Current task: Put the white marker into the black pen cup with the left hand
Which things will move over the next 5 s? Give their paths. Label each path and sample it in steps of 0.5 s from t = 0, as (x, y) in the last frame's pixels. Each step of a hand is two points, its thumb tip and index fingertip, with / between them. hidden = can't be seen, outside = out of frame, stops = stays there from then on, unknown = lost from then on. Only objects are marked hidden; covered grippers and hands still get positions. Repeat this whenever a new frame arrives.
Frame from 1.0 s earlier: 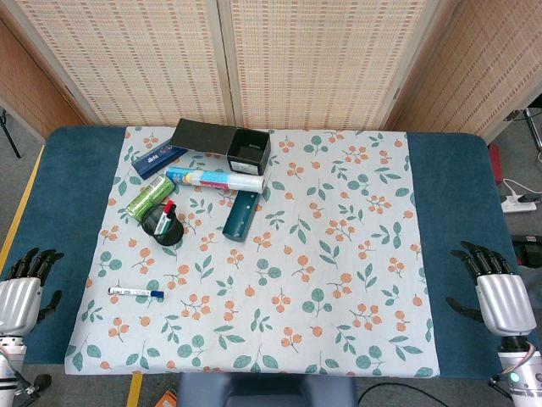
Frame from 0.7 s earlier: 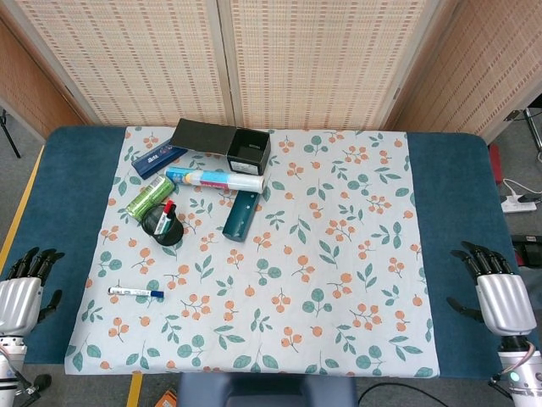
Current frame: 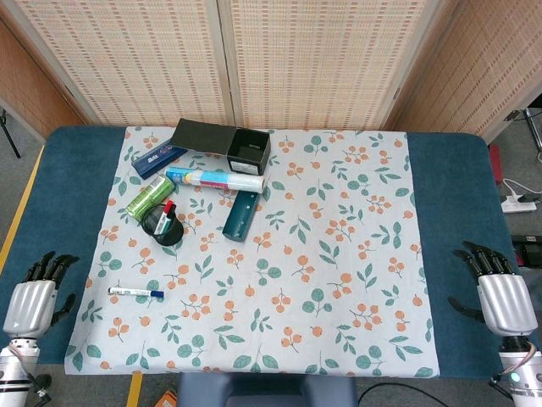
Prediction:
white marker with blue cap: (135, 293) (135, 293) (135, 293) (135, 293) (134, 292) (133, 291) (130, 281) (136, 251) (155, 223) (163, 223) (167, 220)
left robot hand: (73, 294)/(79, 259) (150, 302)/(162, 273) (158, 298)/(165, 282) (152, 295)/(157, 284) (148, 296)/(154, 286) (145, 295)/(151, 287) (141, 287)/(146, 278) (144, 256)/(147, 247) (157, 225)/(158, 214) (162, 221)/(167, 203) (156, 224)/(163, 191)

